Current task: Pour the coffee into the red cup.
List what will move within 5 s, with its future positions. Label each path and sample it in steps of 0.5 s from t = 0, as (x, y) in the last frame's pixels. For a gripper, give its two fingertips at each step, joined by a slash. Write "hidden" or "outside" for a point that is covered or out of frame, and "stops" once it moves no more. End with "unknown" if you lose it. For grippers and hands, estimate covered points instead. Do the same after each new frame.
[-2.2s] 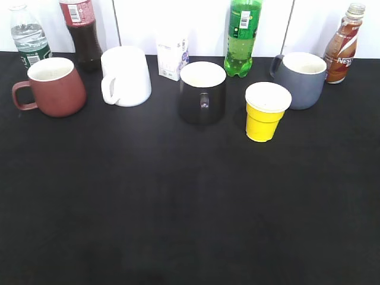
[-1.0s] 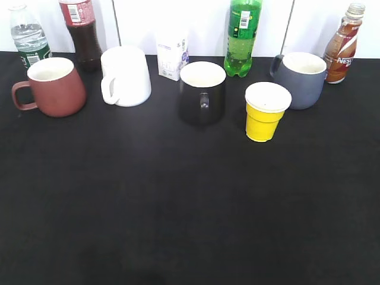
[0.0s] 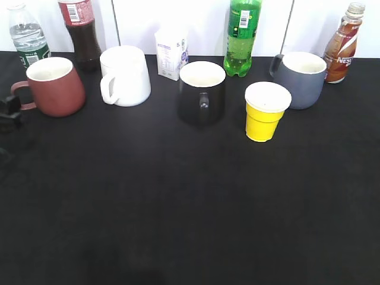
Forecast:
red mug: (54, 87) (48, 89) (42, 90) (45, 97) (83, 126) (109, 144) stops
Nescafe coffee bottle: (343, 46) (343, 46) (343, 46) (343, 46) (343, 46) (343, 46) (343, 46) (343, 46) (344, 45) (349, 38) (358, 21)
robot's left gripper: outside/(16, 103) (10, 95)/(32, 95) (24, 91)/(28, 91) (2, 96)/(6, 97) (77, 110)/(80, 112) (92, 118)/(95, 119) stops
robot's right gripper: outside outside outside outside outside (373, 44)/outside outside (363, 61)/outside (326, 64)/(352, 62) (315, 58)/(339, 54) (333, 31)/(356, 27)

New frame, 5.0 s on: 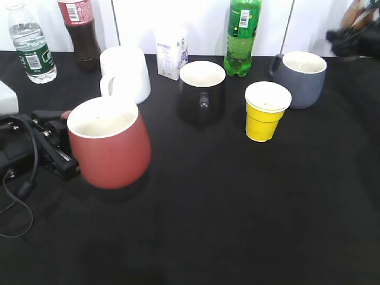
red mug: (109, 142) (109, 143) (111, 143) (115, 135) (116, 136) (117, 141) (118, 145) stops
Nescafe coffee bottle: (358, 21) hidden (183, 33) (167, 48) (163, 52) (161, 53) (161, 52) (160, 45) (159, 41) (158, 37) (157, 34)
robot's left gripper: (91, 116)/(94, 118) (91, 116)/(94, 118) (92, 98)/(94, 100) (102, 99)/(104, 102) (104, 100)/(107, 103) (107, 103)/(110, 106) stops
robot's right gripper: (330, 35)/(353, 31) outside (167, 73)/(184, 39) (171, 83)/(177, 43) (171, 75)/(170, 32) (171, 65)/(166, 22) (173, 56)/(165, 14) (171, 49)/(162, 5) (170, 42)/outside (169, 37)/outside (167, 32)/outside

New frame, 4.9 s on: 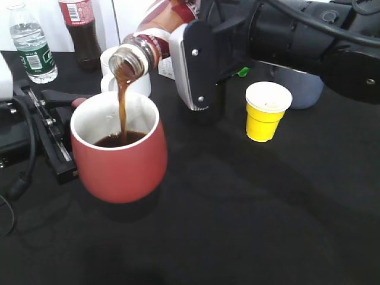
red mug: (119, 147) (119, 147) (119, 147) (119, 148) (119, 148) (115, 131) (56, 92) (37, 77) (53, 85) stops
Nescafe coffee bottle: (157, 34) (157, 34) (158, 36) (157, 35) (157, 29) (171, 6) (178, 2) (180, 2) (180, 2) (180, 3) (186, 6)
robot's left gripper: (110, 104)/(112, 108) (110, 105)/(112, 108) (110, 105)/(112, 108) (110, 105)/(112, 109) (110, 106)/(112, 109) (103, 96)/(105, 99) (27, 65)/(31, 67) (11, 71)/(15, 72) (28, 77)/(34, 78) (19, 79)/(33, 81) (3, 94)/(19, 95)
robot's right gripper: (167, 32)/outside (167, 32)/outside (167, 31)/outside (166, 28)/outside (167, 27)/outside (159, 27)/outside (150, 18)/outside (151, 18)/outside (151, 17)/outside (151, 17)/outside (154, 22)/(183, 0)

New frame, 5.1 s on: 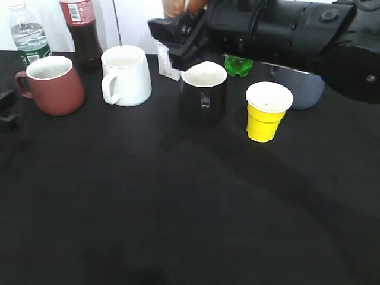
Nescafe coffee bottle: (187, 7) hidden hidden (357, 31) (349, 39) (344, 42) stops
robot's left gripper: outside/(12, 96) outside/(12, 82) outside/(11, 82) outside/(12, 80) outside/(12, 80) outside/(12, 80) outside/(12, 78) (19, 120)/(37, 126) outside outside outside
robot's right gripper: (158, 27)/(187, 7) outside (366, 18)/outside (335, 40)/(358, 39) (322, 56)/(345, 54) (320, 69)/(346, 65) (333, 69)/(360, 66) (353, 104)/outside (350, 117)/outside outside outside

